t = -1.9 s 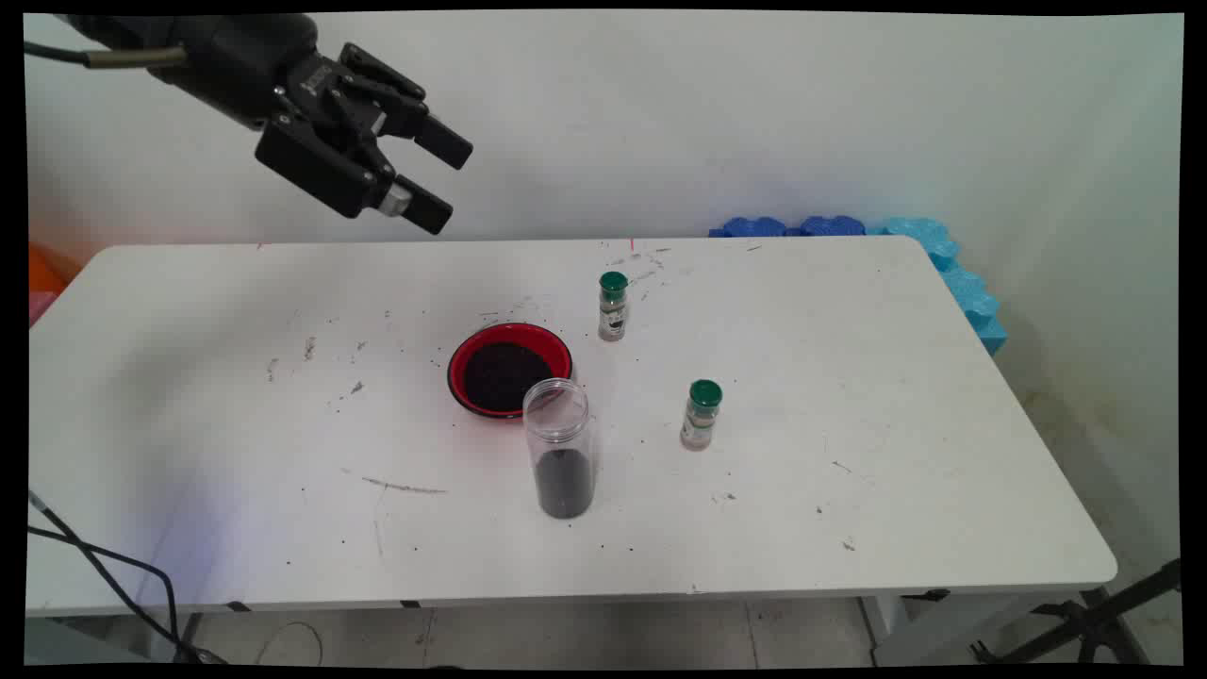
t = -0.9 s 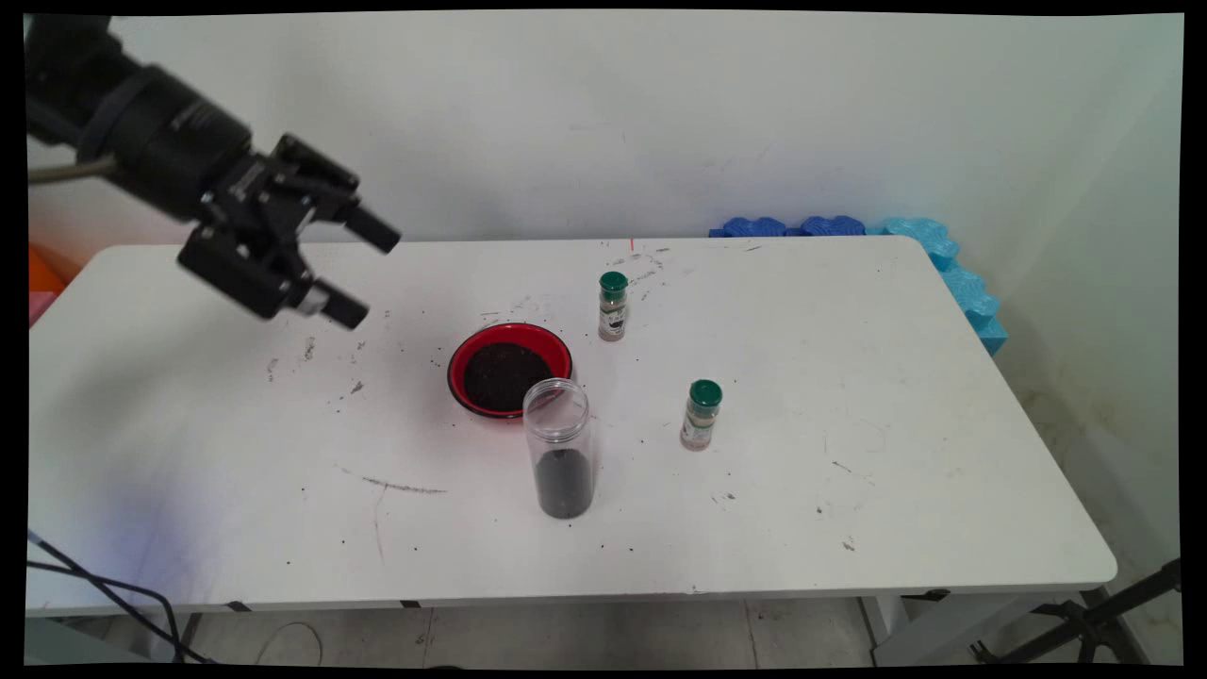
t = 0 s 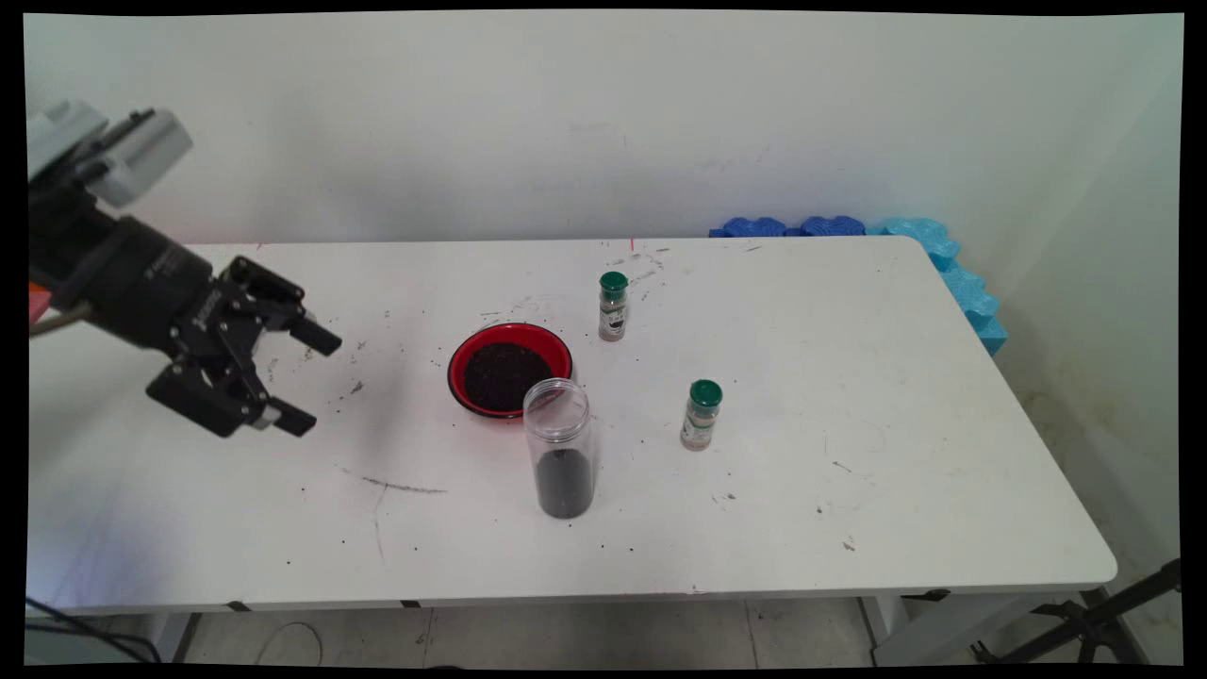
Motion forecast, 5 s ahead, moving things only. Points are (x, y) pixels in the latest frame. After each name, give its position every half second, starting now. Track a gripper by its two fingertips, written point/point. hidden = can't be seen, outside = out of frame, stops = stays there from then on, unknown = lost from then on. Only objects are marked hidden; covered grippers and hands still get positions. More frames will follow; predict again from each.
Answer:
clear plastic jar with dark granules: (560, 449) (560, 449) (560, 449) (560, 449) (560, 449) (560, 449) (560, 449) (564, 445) (560, 436) (529, 423) (498, 409)
black two-finger gripper: (309, 426)/(336, 347) (353, 465)/(369, 386) (421, 485)/(425, 407) (486, 488)/(480, 416) (524, 488)/(516, 418) (554, 488)/(544, 419) (575, 487)/(564, 419) (584, 469)/(577, 424) (579, 462)/(573, 417) (549, 452)/(547, 406) (519, 441)/(521, 394)

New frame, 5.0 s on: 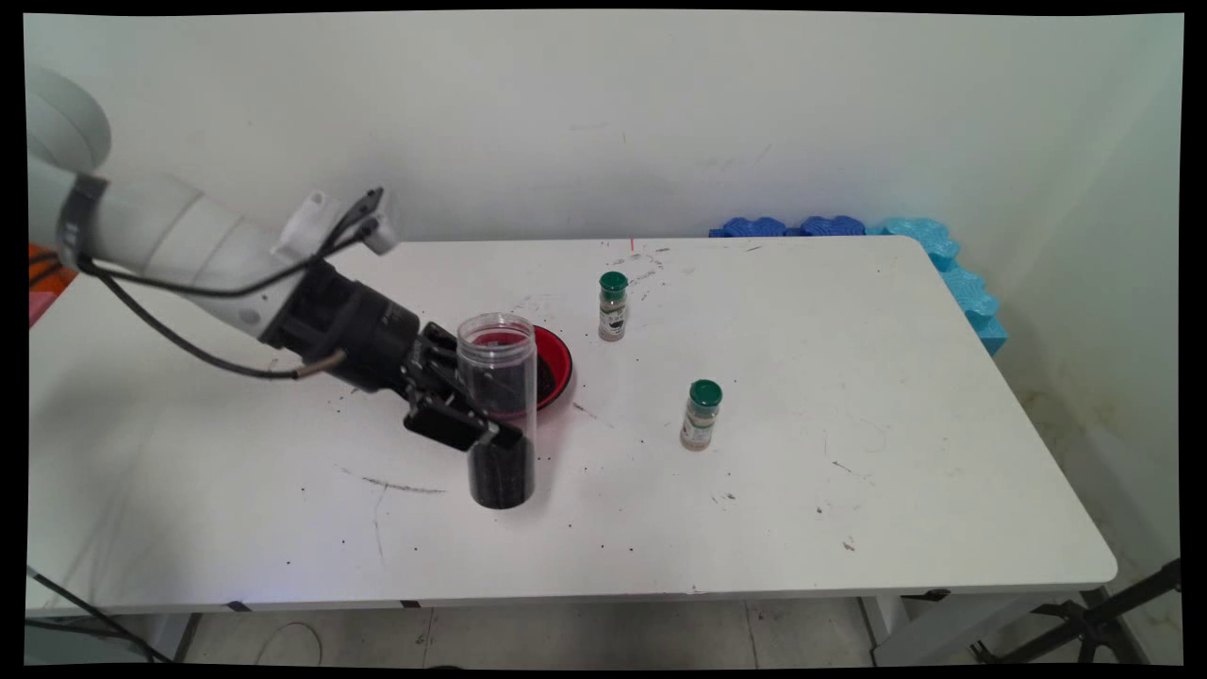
clear plastic jar with dark granules: (498, 409) (489, 398) (480, 387) (476, 374) (484, 369) (495, 368) (506, 366) (518, 355) (531, 343) (544, 331) (553, 320)
black two-finger gripper: (519, 441)/(521, 394) (512, 419)/(512, 384) (505, 396)/(504, 374) (503, 373)/(498, 368) (509, 358)/(491, 374) (516, 343)/(485, 381) (522, 333)/(485, 383) (530, 323)/(498, 375) (538, 312)/(512, 366) (546, 301)/(527, 357) (551, 293)/(537, 349)

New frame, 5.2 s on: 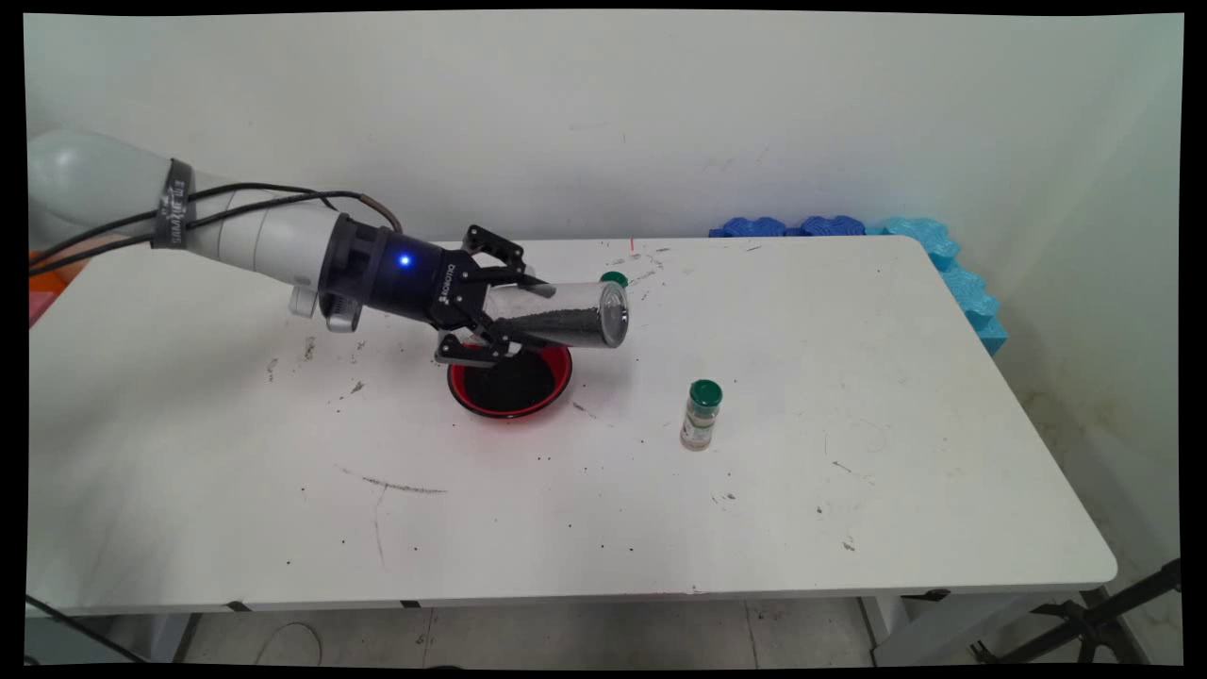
clear plastic jar with dark granules: (556, 315) (562, 304) (565, 299) (567, 295) (570, 291) (570, 298) (571, 303) (567, 305) (560, 295) (551, 277) (544, 270)
black two-finger gripper: (553, 290)/(541, 345) (556, 285)/(548, 338) (559, 280)/(553, 333) (562, 274)/(557, 329) (564, 270)/(560, 325) (569, 268)/(557, 325) (575, 266)/(552, 323) (579, 267)/(549, 317) (578, 269)/(550, 305) (573, 266)/(557, 286) (568, 273)/(559, 277)

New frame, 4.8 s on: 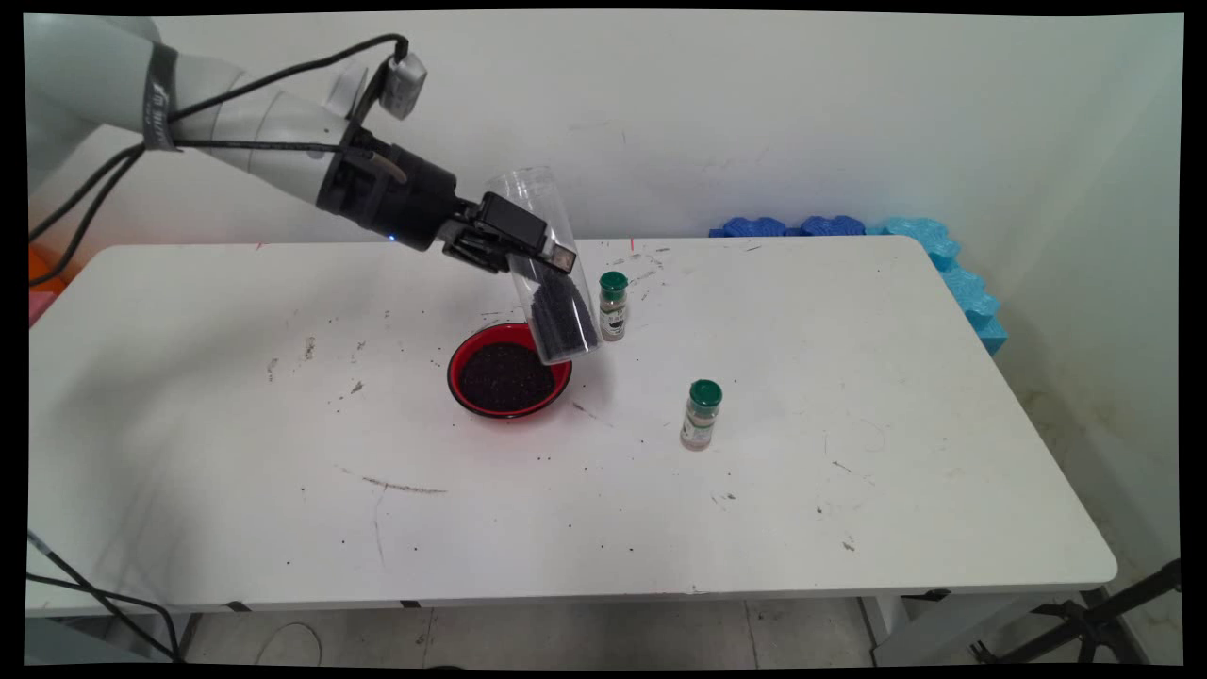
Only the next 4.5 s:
clear plastic jar with dark granules: (545, 266) (542, 275) (539, 285) (539, 290) (541, 294) (545, 300) (555, 338) (565, 375) (573, 410) (579, 434)
black two-finger gripper: (570, 264)/(560, 275) (565, 286)/(558, 279) (560, 308)/(555, 283) (560, 327)/(560, 285) (562, 334)/(564, 287) (566, 341)/(567, 290) (578, 378)/(575, 327) (587, 411)/(582, 362) (595, 442)/(588, 395) (600, 462)/(592, 417)

